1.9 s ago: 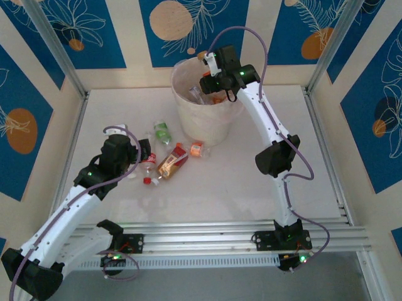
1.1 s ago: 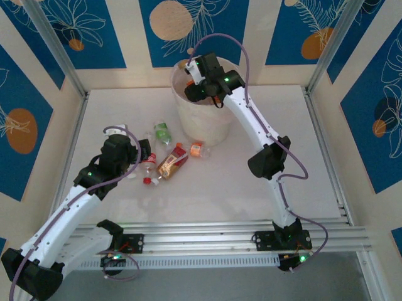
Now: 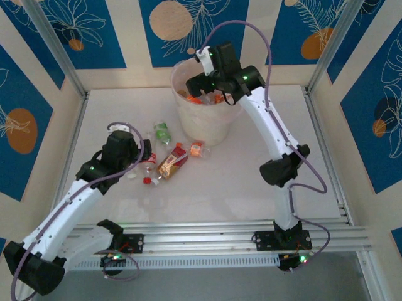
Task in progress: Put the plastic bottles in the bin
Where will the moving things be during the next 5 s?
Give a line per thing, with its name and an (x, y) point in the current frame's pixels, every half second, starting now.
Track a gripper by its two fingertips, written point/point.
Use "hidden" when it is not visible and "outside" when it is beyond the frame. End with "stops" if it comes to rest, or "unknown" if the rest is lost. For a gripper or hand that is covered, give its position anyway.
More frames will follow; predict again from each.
clear bottle with white label: (130, 159) (130, 159) (130, 159) (130, 159) (128, 159) (125, 160) (120, 157) (117, 141) (138, 110) (179, 75) (200, 68)
robot's left gripper: (119, 146)/(145, 143) (110, 151)/(134, 145) (113, 155)/(134, 147) (116, 157)/(136, 150) (116, 158)/(135, 150) (115, 163)/(134, 154) (112, 162)/(129, 155) (102, 147)/(120, 138) (128, 114)/(147, 108) (175, 60)/(194, 60) (199, 61)/(215, 69)
robot's right gripper: (193, 85)/(215, 73) (214, 99)/(240, 91) (221, 118)/(247, 113) (221, 123)/(247, 117) (222, 123)/(247, 118) (222, 123)/(247, 118) (222, 123)/(248, 117) (226, 125)/(252, 120) (234, 123)/(262, 121) (240, 122)/(268, 122) (241, 125)/(269, 126)

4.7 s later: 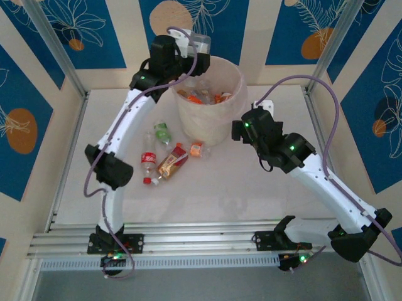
clear bottle with white label: (196, 61) (202, 72) (209, 82) (212, 84) stops
robot's left gripper: (189, 53)/(207, 57) (199, 63)/(215, 73) (198, 66)/(216, 79) (195, 62)/(214, 75) (179, 45)/(203, 57) (142, 78)/(170, 85) (125, 132)/(151, 132) (129, 149)/(152, 148) (137, 153)/(156, 151) (137, 158)/(155, 155) (137, 161)/(149, 158)
robot's right gripper: (240, 124)/(269, 124) (241, 125)/(269, 126) (242, 125)/(270, 127) (242, 125)/(270, 127) (245, 127)/(273, 130) (241, 136)/(268, 138) (239, 154)/(264, 157) (239, 158)/(264, 161) stops

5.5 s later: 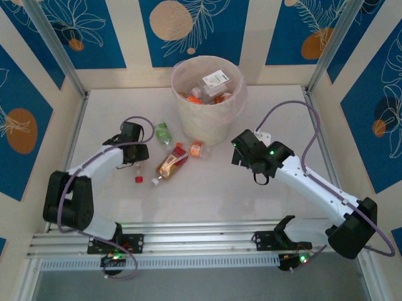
clear cola bottle with red label: (138, 152) (131, 135) (145, 108) (170, 79) (196, 59) (208, 56) (211, 63) (213, 71) (216, 79) (213, 81) (206, 77)
robot's left gripper: (131, 156)/(143, 154) (125, 137)/(137, 134) (142, 113)/(153, 112) (169, 80)/(181, 81) (196, 59)/(207, 61) (206, 54)/(217, 59) (206, 68)/(216, 76) (207, 75)/(218, 90) (207, 75)/(221, 94) (210, 71)/(224, 83) (196, 65)/(211, 75)
robot's right gripper: (241, 156)/(266, 161) (241, 155)/(266, 160) (242, 154)/(267, 160) (243, 154)/(267, 160) (246, 153)/(271, 160) (248, 155)/(273, 162) (248, 154)/(273, 161) (253, 153)/(279, 160) (262, 148)/(287, 157) stops

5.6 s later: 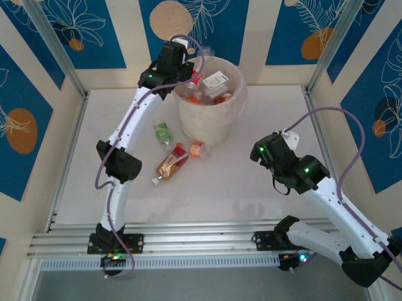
clear cola bottle with red label: (197, 73) (205, 79) (213, 84) (213, 82) (209, 80) (200, 75) (193, 75) stops
robot's left gripper: (168, 61)/(186, 66) (177, 60)/(201, 65) (199, 60)/(219, 72) (199, 68)/(217, 84) (200, 75)/(213, 85) (192, 73)/(205, 79) (182, 73)/(205, 78) (172, 59)/(197, 63) (133, 104)/(160, 105) (135, 134)/(156, 129) (149, 127)/(168, 121)
robot's right gripper: (261, 149)/(286, 158) (260, 148)/(285, 158) (259, 148)/(284, 158) (259, 148)/(284, 158) (259, 148)/(284, 158) (259, 149)/(284, 158) (259, 149)/(284, 158) (258, 147)/(283, 156) (244, 149)/(270, 153) (239, 150)/(264, 154) (240, 150)/(266, 154)

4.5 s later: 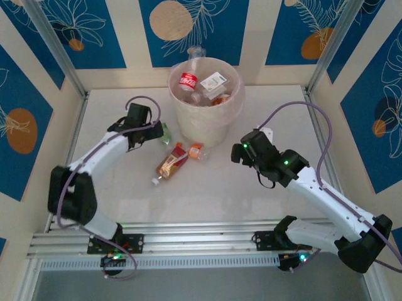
bottle with green label: (163, 135) (163, 135) (162, 137) (155, 130) (146, 105) (175, 81) (202, 76) (201, 86) (201, 93) (197, 98) (198, 98)
robot's left gripper: (135, 135)/(156, 129) (149, 127)/(169, 121) (152, 132)/(166, 127) (148, 135)/(157, 132) (138, 92)/(149, 89) (180, 53)/(192, 53) (200, 63)/(211, 66) (192, 69)/(207, 73) (187, 67)/(207, 73) (195, 69)/(210, 74) (191, 80)/(204, 85)

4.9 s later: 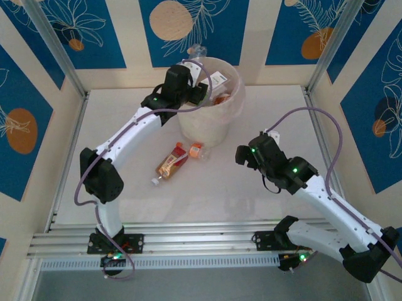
red and gold tea bottle: (171, 165) (171, 165) (171, 165) (171, 165) (171, 165) (168, 164) (159, 154) (161, 128) (184, 96) (208, 64) (212, 70)
robot's left gripper: (191, 81)/(204, 86) (184, 76)/(203, 83) (146, 104)/(171, 112) (151, 144)/(173, 154) (157, 157)/(177, 166) (157, 161)/(174, 168) (152, 156)/(163, 160) (144, 122)/(157, 125) (177, 74)/(190, 78) (206, 45)/(217, 56) (208, 64)/(216, 78)
robot's right gripper: (243, 151)/(268, 155) (216, 154)/(240, 149) (213, 153)/(236, 148) (223, 151)/(247, 149) (226, 152)/(251, 150) (227, 152)/(252, 150) (231, 150)/(257, 149) (236, 147)/(262, 147) (239, 144)/(266, 145) (241, 145)/(268, 146) (242, 147)/(269, 149)

